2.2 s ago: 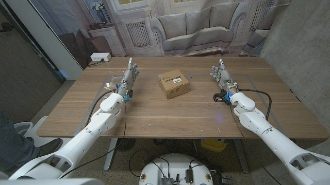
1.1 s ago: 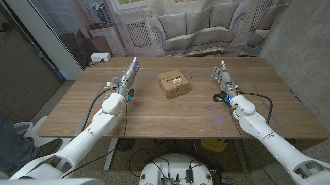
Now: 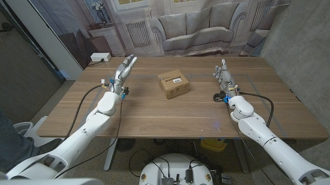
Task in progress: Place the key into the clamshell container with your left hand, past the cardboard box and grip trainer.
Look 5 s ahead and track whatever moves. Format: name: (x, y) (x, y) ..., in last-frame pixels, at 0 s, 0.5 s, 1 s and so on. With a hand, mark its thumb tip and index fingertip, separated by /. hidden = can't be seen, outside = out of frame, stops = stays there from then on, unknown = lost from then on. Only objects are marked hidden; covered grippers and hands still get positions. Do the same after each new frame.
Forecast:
left robot hand: (136, 58)/(133, 55) (137, 60)/(132, 54) (139, 62)/(133, 55) (140, 64)/(134, 55) (140, 66)/(133, 56) (139, 68)/(133, 58) (139, 71)/(133, 59) (138, 72)/(132, 60) (138, 73)/(132, 62) (138, 75)/(134, 64) (140, 77)/(137, 66)
right robot hand: (223, 59)/(216, 66) (223, 59)/(216, 66) (223, 59)/(216, 67) (224, 60)/(216, 67) (224, 59)/(216, 66) (224, 58)/(216, 65) (224, 57)/(217, 65) (225, 58)/(218, 65) (227, 57)/(219, 64) (231, 54)/(223, 62) (236, 53)/(227, 62)

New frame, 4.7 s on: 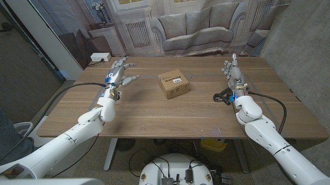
left robot hand: (139, 76)/(136, 65) (141, 78)/(138, 66) (142, 79)/(141, 68) (144, 81)/(143, 69) (146, 81)/(146, 69) (147, 81)/(149, 69) (150, 80)/(152, 69) (152, 80)/(154, 71) (155, 80)/(156, 72) (155, 81)/(157, 73) (154, 82)/(156, 75)
right robot hand: (234, 53)/(225, 62) (237, 53)/(228, 62) (239, 53)/(230, 62) (242, 53)/(233, 62) (243, 54)/(234, 62) (244, 54)/(236, 63) (245, 54)/(236, 63) (244, 54)/(236, 63) (247, 53)/(238, 62) (251, 53)/(241, 62) (254, 54)/(244, 63)

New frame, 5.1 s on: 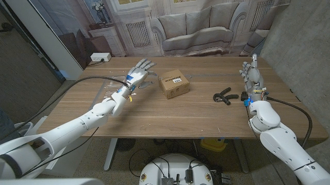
left robot hand: (154, 83)/(156, 76) (155, 82)/(157, 76) (156, 81)/(158, 77) (157, 81)/(159, 77) (158, 81)/(159, 78) (159, 81)/(160, 79) (160, 81)/(161, 79) (161, 82)/(162, 80) (161, 82)/(162, 80) (161, 80)/(162, 78) (160, 78)/(161, 77)
right robot hand: (255, 54)/(244, 63) (255, 54)/(244, 63) (255, 55)/(244, 64) (255, 56)/(244, 65) (255, 57)/(245, 65) (256, 57)/(246, 66) (257, 58)/(246, 66) (258, 59)/(247, 67) (258, 59)/(247, 68) (261, 59)/(249, 68) (263, 59)/(251, 67)

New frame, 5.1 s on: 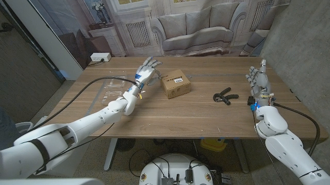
small metal key: (164, 77) (164, 75) (163, 73) (163, 72) (160, 72) (154, 73) (146, 74) (138, 75) (131, 76) (125, 77) (118, 79)
left robot hand: (160, 78)/(161, 77) (160, 76)/(161, 75) (159, 74)/(160, 73) (159, 73)/(160, 71) (156, 73)/(156, 72) (151, 74)/(150, 73) (143, 76)/(142, 74) (135, 77)/(134, 75) (128, 78)/(126, 75) (122, 78)/(120, 76) (115, 80)/(114, 78)
right robot hand: (264, 59)/(252, 67) (267, 61)/(254, 68) (270, 61)/(256, 69) (271, 61)/(257, 69) (269, 61)/(255, 68) (267, 60)/(253, 67) (264, 59)/(251, 67) (261, 58)/(248, 66) (262, 59)/(249, 67) stops

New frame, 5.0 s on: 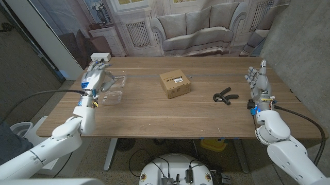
small metal key: (118, 79) (113, 80) (110, 81) (106, 83) (106, 85) (107, 88) (109, 91) (110, 93) (112, 94) stops
left robot hand: (115, 80)/(114, 78) (110, 82)/(109, 80) (106, 83)/(105, 81) (103, 84)/(101, 82) (102, 86)/(101, 84) (103, 89)/(102, 87) (105, 91)/(104, 89) (106, 94)/(106, 91) (108, 95)/(107, 93) stops

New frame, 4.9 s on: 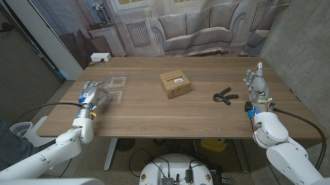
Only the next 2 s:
left robot hand: (109, 96)/(108, 93) (110, 96)/(107, 89) (109, 95)/(105, 84) (109, 92)/(103, 80) (109, 90)/(101, 77)

